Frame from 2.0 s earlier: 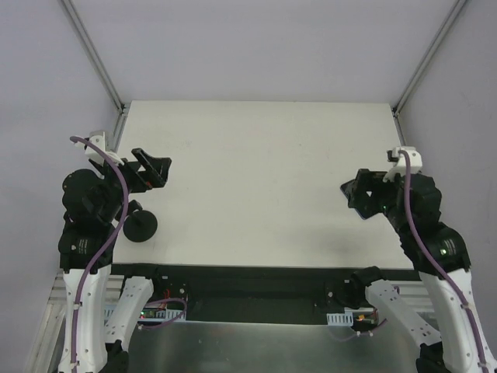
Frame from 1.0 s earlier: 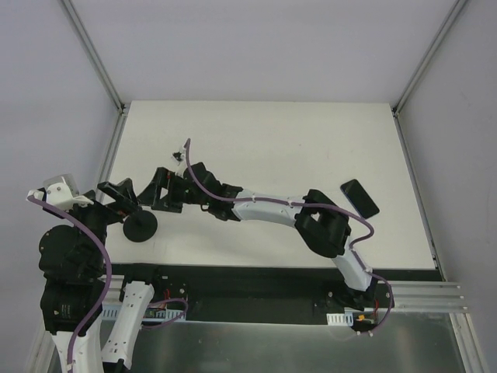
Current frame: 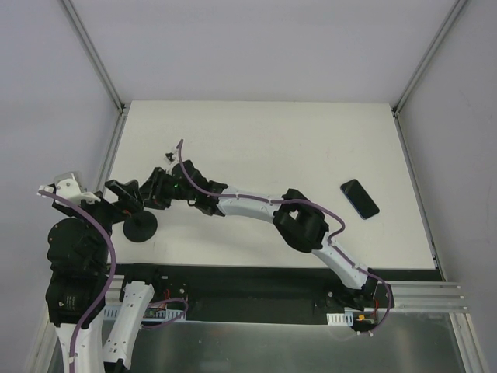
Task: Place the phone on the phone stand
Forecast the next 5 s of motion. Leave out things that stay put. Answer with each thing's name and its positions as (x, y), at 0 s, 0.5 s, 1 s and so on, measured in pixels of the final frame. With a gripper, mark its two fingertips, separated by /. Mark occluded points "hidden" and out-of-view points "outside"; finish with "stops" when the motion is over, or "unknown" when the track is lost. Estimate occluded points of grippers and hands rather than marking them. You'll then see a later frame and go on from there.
black smartphone with blue edge: (360, 199) hidden hidden (360, 199) (360, 199) (358, 199) (351, 196) (352, 195) (351, 194) (353, 196) (354, 197)
black phone stand with round base: (139, 219) (200, 189) (217, 184) stops
robot's left gripper: (100, 189)/(135, 179) (151, 180)/(178, 179) (193, 186)/(209, 184) (193, 183)/(208, 184) (194, 185)/(209, 186) (194, 186)/(209, 188) (194, 188)/(209, 191) stops
robot's right gripper: (131, 198)/(137, 202) (206, 163)/(210, 168) (219, 163)/(222, 170) (235, 164)/(243, 179) (356, 172)/(374, 189) (363, 186)/(378, 205) (332, 202)/(354, 215) (338, 192)/(361, 203) (339, 193)/(360, 202) (343, 195)/(352, 199) (341, 191)/(364, 200)

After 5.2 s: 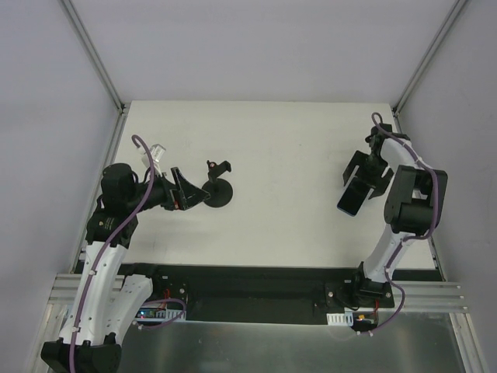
black smartphone with blue edge: (354, 197) (354, 197) (354, 197) (355, 197) (331, 185) (301, 177) (284, 182) (226, 180) (189, 193) (184, 197) (206, 187)
robot's left gripper: (194, 191)/(209, 193) (193, 191)/(209, 195) (193, 192)/(208, 196) (199, 193)/(214, 196) (236, 175)/(251, 180) (277, 169)/(291, 171) (285, 175)/(286, 175) (222, 172)/(222, 172) (181, 191)/(183, 191) (177, 191)/(178, 191) (207, 181)/(208, 182)
robot's right gripper: (346, 186)/(369, 197) (345, 195)/(368, 207) (346, 198)/(362, 207) (345, 197)/(362, 206) (329, 183)/(347, 187) (287, 194)/(304, 185) (279, 200)/(298, 189) (262, 191)/(285, 175) (226, 171)/(235, 160) (227, 170)/(231, 165) (229, 166)/(229, 166)

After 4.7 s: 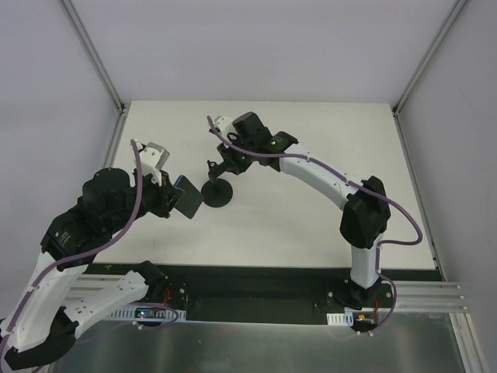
black smartphone with blue edge: (187, 197) (217, 182) (244, 168) (243, 169) (242, 171) (241, 172) (232, 176) (224, 180) stops
robot's left gripper: (183, 188)/(184, 189) (226, 175)/(227, 176) (243, 158)/(243, 159) (242, 160)/(242, 161) (239, 164)/(240, 165) (236, 166)/(236, 167) (229, 165)/(229, 166) (222, 172)/(222, 173) (218, 171)/(218, 172) (223, 174)/(224, 175) (223, 172)/(227, 181)
robot's right gripper: (227, 169)/(230, 166) (230, 168)/(230, 167) (233, 171)/(233, 170) (234, 171)/(234, 170) (234, 172)/(235, 171) (233, 172)/(233, 171) (233, 172)/(233, 172) (231, 176)/(245, 160) (252, 198)/(262, 180) (226, 195)/(227, 187) (221, 193)/(221, 192)

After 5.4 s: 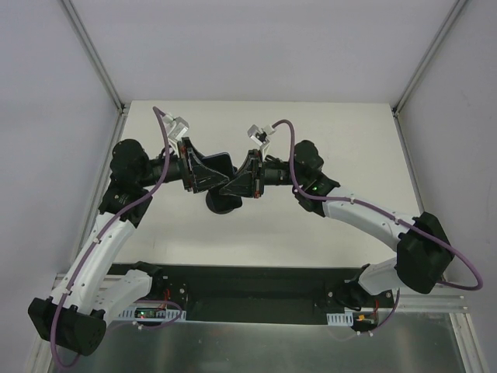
black smartphone with blue edge: (222, 182) (223, 185) (210, 170) (203, 175) (205, 180) (215, 177) (227, 176) (240, 177) (236, 174) (224, 173) (213, 170)
black phone stand with round base: (222, 191) (222, 191) (222, 191) (222, 191) (222, 191) (222, 191) (221, 192) (221, 193) (221, 192) (218, 189) (211, 186)
robot's left gripper: (226, 168)/(229, 176) (228, 164)/(229, 168) (218, 151)/(219, 151) (197, 155)/(199, 155) (212, 163)/(213, 163) (218, 160)/(219, 161) (239, 163)/(239, 165) (250, 164)/(250, 165) (245, 161)/(245, 162) (226, 160)/(227, 161) (214, 150)/(216, 151)
robot's right gripper: (219, 189)/(219, 189) (219, 191)/(219, 191) (227, 185)/(236, 174) (240, 174)/(247, 168) (235, 178)/(239, 173) (232, 173)/(234, 170) (229, 172)/(229, 172) (229, 172)/(230, 172) (231, 171)/(231, 170) (229, 171)/(230, 170) (221, 179)/(228, 178)

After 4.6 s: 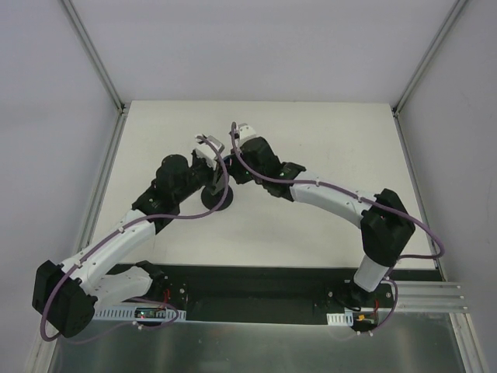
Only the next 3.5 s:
black smartphone with blue edge: (221, 173) (211, 169) (201, 166) (175, 141) (145, 111) (136, 100) stops
black phone stand with round base: (217, 188) (209, 185) (201, 183) (177, 160) (149, 132) (141, 122) stops
robot's left gripper: (222, 160)/(223, 161) (208, 147)/(209, 147) (202, 150)/(203, 150) (172, 126)/(174, 126) (137, 92)/(138, 92) (131, 82)/(133, 83) (125, 81)/(133, 82) (105, 91)/(129, 83)
robot's right gripper: (230, 171)/(231, 170) (212, 190)/(232, 184) (250, 233)/(265, 217) (260, 244)/(272, 225) (270, 237)/(285, 219) (274, 221)/(291, 208) (273, 220)/(290, 207) (287, 213)/(311, 206)

